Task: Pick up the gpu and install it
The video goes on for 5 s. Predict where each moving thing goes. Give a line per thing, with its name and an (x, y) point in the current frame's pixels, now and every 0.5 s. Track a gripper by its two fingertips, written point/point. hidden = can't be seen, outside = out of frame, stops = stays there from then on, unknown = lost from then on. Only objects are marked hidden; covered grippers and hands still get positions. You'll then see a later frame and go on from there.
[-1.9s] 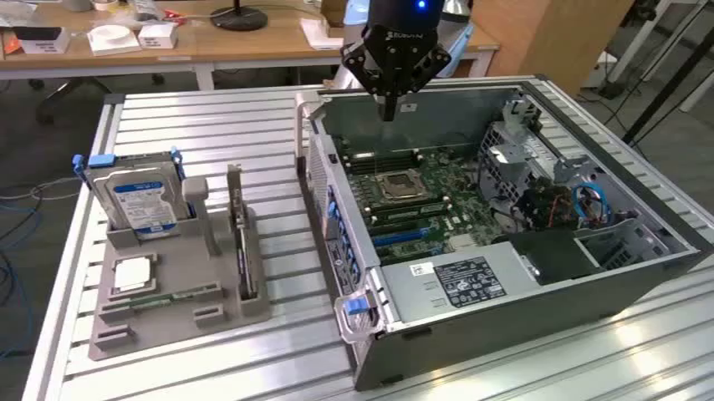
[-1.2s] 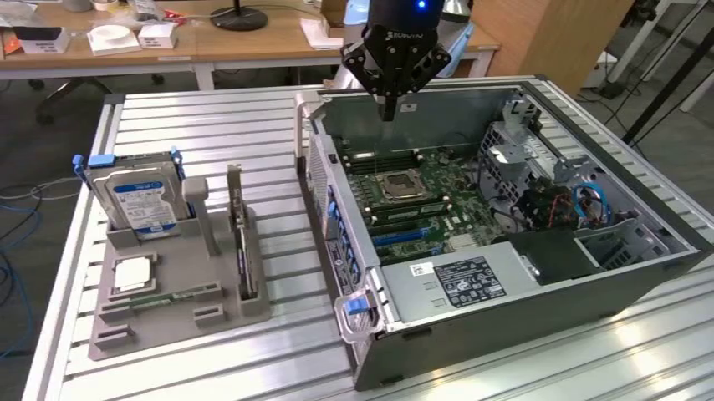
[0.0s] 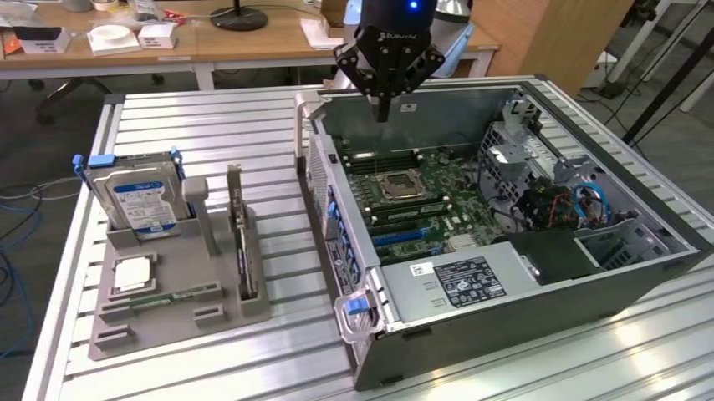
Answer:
gripper: (378, 118)/(378, 118) (375, 119)/(374, 119) (372, 119)/(372, 119) (372, 119)/(371, 119) (369, 120)/(369, 120) (367, 120)/(367, 120) (367, 120)/(367, 120) (365, 120)/(364, 120) stops

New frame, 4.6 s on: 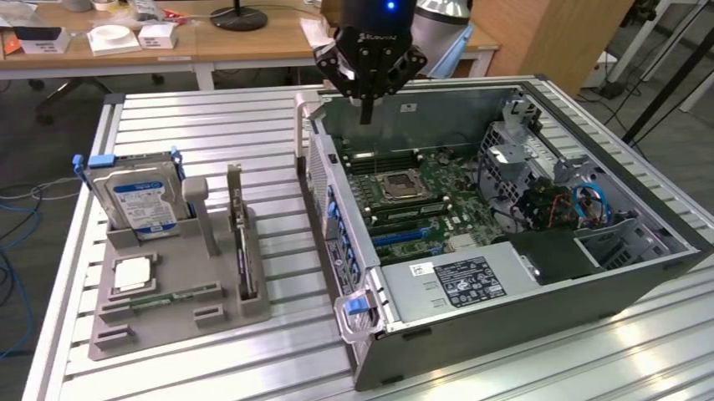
gripper: (362, 120)/(362, 120) (360, 121)/(360, 121) (359, 121)/(359, 121) (357, 121)/(357, 121) (356, 121)/(356, 121) (355, 121)/(354, 121) (353, 122)/(352, 122) (351, 122)/(350, 122) (348, 122)/(347, 122) stops

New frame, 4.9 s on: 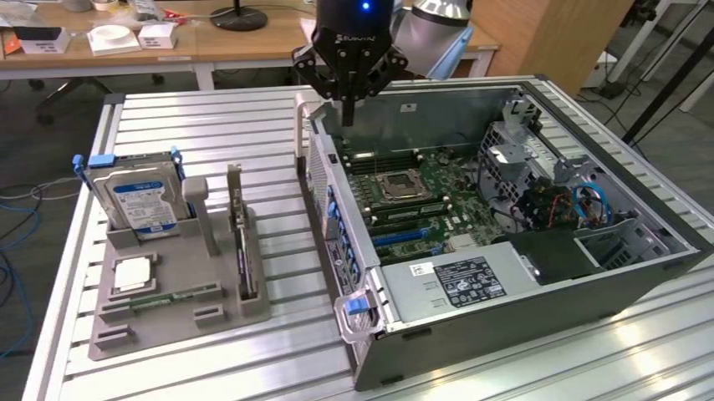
gripper: (344, 123)/(344, 123) (341, 123)/(341, 123) (338, 123)/(338, 123) (335, 124)/(335, 124) (333, 124)/(333, 124) (330, 124)/(329, 124) (327, 125)/(326, 125) (324, 125)/(323, 125) (322, 126)/(321, 126) (319, 127)/(319, 127) (317, 128)/(316, 128)

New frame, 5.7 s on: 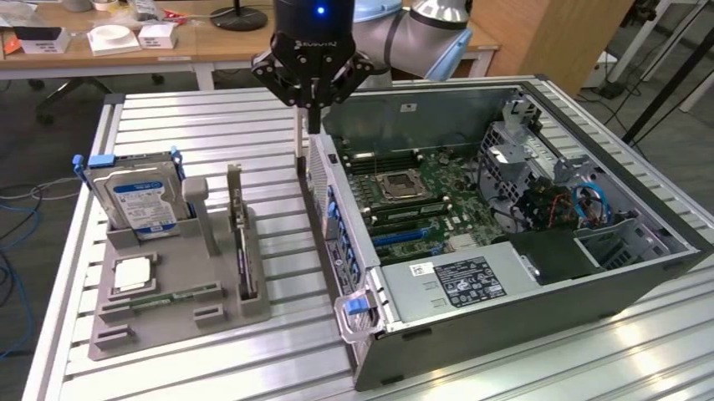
gripper: (312, 131)/(311, 131) (307, 132)/(307, 132) (303, 133)/(302, 133) (298, 134)/(298, 134) (295, 134)/(294, 134) (288, 135)/(288, 135) (285, 136)/(284, 136) (281, 136)/(281, 136) (278, 137)/(278, 137) (275, 137)/(275, 137) (272, 137)/(272, 137)

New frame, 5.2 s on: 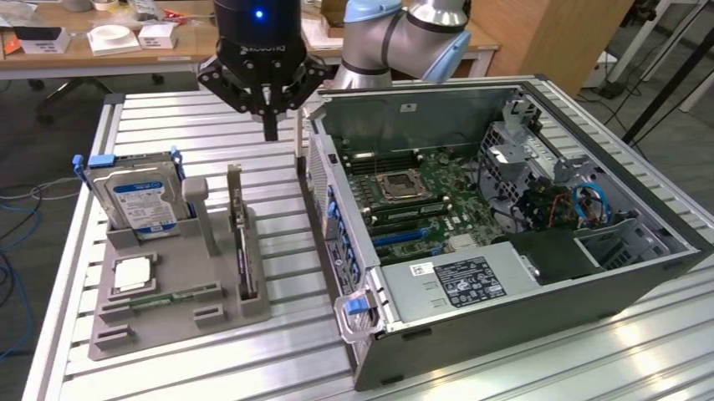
gripper: (271, 137)/(270, 138) (267, 138)/(267, 138) (265, 138)/(264, 138) (262, 139)/(261, 139) (260, 139)/(259, 139) (257, 139)/(257, 139) (255, 139)/(254, 139) (252, 140)/(251, 140) (249, 140)/(248, 140) (246, 141)/(245, 141) (243, 141)/(242, 141)

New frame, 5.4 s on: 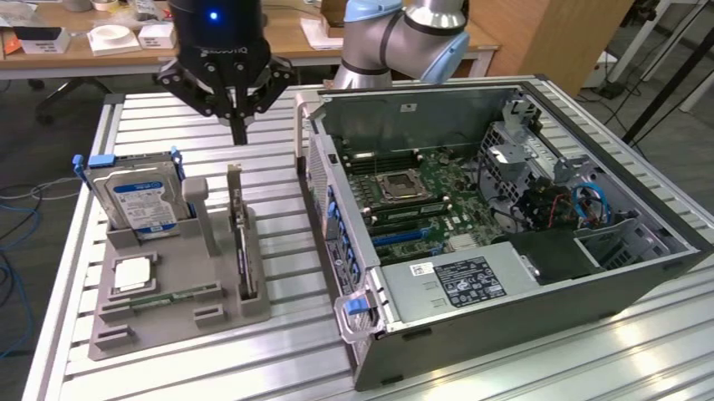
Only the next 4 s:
gripper: (241, 141)/(240, 141) (236, 142)/(235, 142) (230, 142)/(230, 143) (226, 143)/(225, 143) (222, 143)/(221, 143) (219, 144)/(219, 144) (217, 144)/(217, 144) (214, 144)/(214, 144) (210, 145)/(209, 145)

